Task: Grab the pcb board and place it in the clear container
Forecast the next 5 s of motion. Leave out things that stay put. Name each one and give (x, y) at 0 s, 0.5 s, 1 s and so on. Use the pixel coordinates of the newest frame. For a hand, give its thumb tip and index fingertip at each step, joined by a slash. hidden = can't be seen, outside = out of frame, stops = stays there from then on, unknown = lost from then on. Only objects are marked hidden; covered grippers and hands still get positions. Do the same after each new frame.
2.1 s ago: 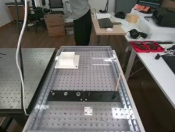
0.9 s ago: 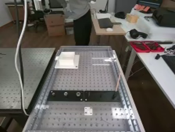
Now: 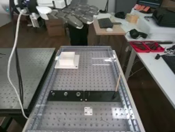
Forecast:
five-fingered robot hand: (88, 10)/(98, 12) (82, 28)/(94, 33) (82, 50)/(94, 61) (86, 62)/(91, 76) (88, 73)/(91, 86) (90, 79)/(90, 90) (90, 82)/(88, 92) (91, 84)/(90, 93) (90, 87)/(91, 95) (89, 89)/(89, 98) (88, 91)/(87, 100)
human hand, black glove on the left: outside outside outside (94, 5)/(96, 7) (95, 7)/(96, 10) (96, 9)/(97, 12) (96, 10)/(97, 13) (96, 11)/(98, 14) (96, 11)/(97, 14) (96, 13)/(97, 16) (96, 13)/(96, 16)
human hand, bare on the right: outside (89, 5)/(89, 8) (91, 4)/(91, 7) (93, 5)/(92, 8) outside outside outside outside outside outside outside

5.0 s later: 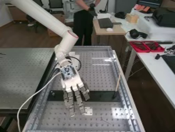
five-fingered robot hand: (88, 91)/(87, 100) (89, 90)/(88, 98) (90, 90)/(89, 97) (90, 90)/(89, 97) (90, 90)/(89, 97) (90, 90)/(89, 98) (91, 90)/(90, 98) (90, 90)/(89, 97) (90, 91)/(90, 97) (91, 89)/(90, 97) (89, 88)/(89, 96)

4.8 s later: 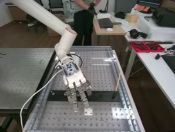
five-fingered robot hand: (90, 88)/(90, 96) (88, 89)/(87, 97) (89, 90)/(87, 98) (89, 91)/(88, 98) (89, 91)/(88, 98) (89, 91)/(88, 97) (89, 91)/(88, 96) (89, 90)/(88, 94) (91, 85)/(90, 89) (97, 70)/(100, 74) (104, 55)/(110, 58)
human hand, black glove on the left: (96, 13)/(97, 15) (95, 13)/(96, 16) (96, 13)/(96, 16) (96, 13)/(96, 16) (96, 14)/(97, 16) (96, 14)/(97, 16) (97, 13)/(97, 16) (97, 11)/(98, 13) (98, 8)/(99, 9) (98, 4)/(100, 6) (99, 1)/(100, 2)

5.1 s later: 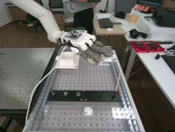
five-fingered robot hand: (105, 52)/(112, 55) (111, 46)/(120, 48) (112, 45)/(121, 46) (112, 47)/(120, 49) (110, 50)/(118, 55) (110, 50)/(118, 56) (109, 48)/(118, 55) (104, 45)/(114, 52) (92, 41)/(103, 48) (86, 38)/(98, 45) (84, 35)/(96, 42)
human hand, black glove on the left: (99, 0)/(101, 1) (97, 0)/(100, 2) (97, 1)/(100, 3) (97, 4)/(100, 6) (97, 6)/(100, 8) (97, 6)/(100, 8) (96, 2)/(98, 4) (96, 1)/(98, 2) outside outside outside
human hand, bare on the right: (92, 5)/(91, 7) (92, 5)/(91, 7) (91, 5)/(91, 7) outside outside outside (100, 13)/(104, 16) (100, 15)/(104, 18) (100, 20)/(104, 22) (99, 23)/(103, 24) (99, 23)/(103, 24)

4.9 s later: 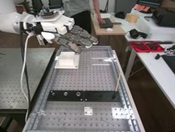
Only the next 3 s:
five-fingered robot hand: (85, 36)/(98, 43) (79, 33)/(91, 39) (75, 33)/(88, 39) (72, 33)/(86, 40) (71, 34)/(85, 41) stops
human hand, bare on the right: (99, 23)/(103, 24) (99, 23)/(103, 24) (99, 23)/(103, 24) (99, 23)/(103, 24) (98, 23)/(103, 24) (92, 23)/(95, 25) (88, 23)/(90, 26)

